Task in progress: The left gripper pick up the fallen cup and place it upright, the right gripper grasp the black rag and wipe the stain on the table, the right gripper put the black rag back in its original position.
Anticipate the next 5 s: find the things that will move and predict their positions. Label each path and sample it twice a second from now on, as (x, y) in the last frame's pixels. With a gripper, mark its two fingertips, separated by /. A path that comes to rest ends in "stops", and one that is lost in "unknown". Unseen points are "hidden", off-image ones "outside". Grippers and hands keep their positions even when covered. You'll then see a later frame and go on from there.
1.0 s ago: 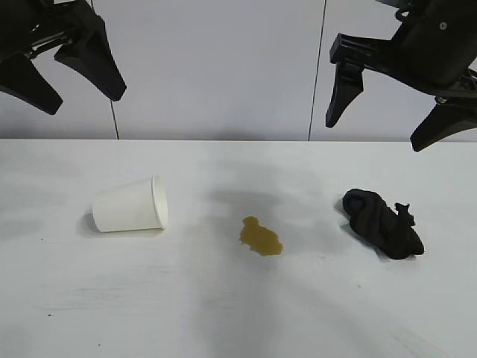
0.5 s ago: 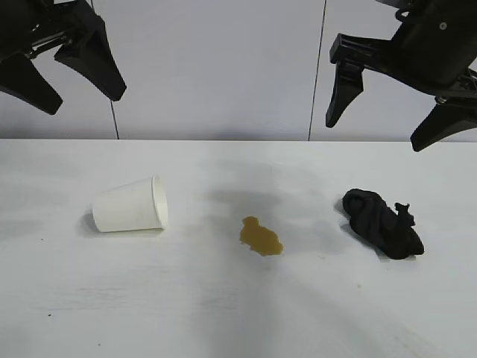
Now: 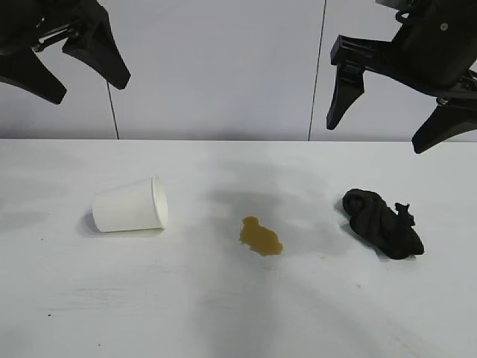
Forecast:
white paper cup: (131, 206) (131, 206) (131, 206) (131, 206) (131, 206) (132, 206) (137, 205) (156, 134) (139, 121) (148, 183) (130, 205)
robot's left gripper: (81, 103)/(122, 93) (85, 100)/(127, 87) (106, 146)/(128, 163) (123, 185)/(133, 216) (131, 191)/(139, 223) (140, 208)/(147, 240) (146, 211)/(152, 233) (169, 140)/(176, 152) (145, 122)/(153, 136) (158, 182)/(161, 200) (147, 203)/(151, 224)

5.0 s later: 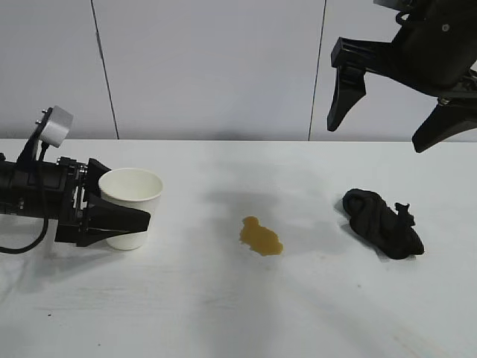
white paper cup: (129, 207) (117, 209) stops
black rag: (383, 224) (383, 224) (383, 224) (383, 224) (382, 223) (277, 220) (257, 232) (308, 218) (282, 251) (338, 225) (374, 226)
robot's left gripper: (147, 203)/(151, 223) (119, 135)/(139, 129) (88, 99)/(130, 91) (80, 118)/(124, 112) stops
robot's right gripper: (348, 137)/(403, 149) (350, 137)/(404, 149) (374, 139)/(430, 146) (386, 211)/(431, 214) (383, 234)/(388, 234) (280, 212)/(285, 212) (262, 241)/(267, 242) (320, 224)/(324, 225) (283, 260)/(287, 260) (372, 232)/(381, 233) (364, 145)/(414, 162)

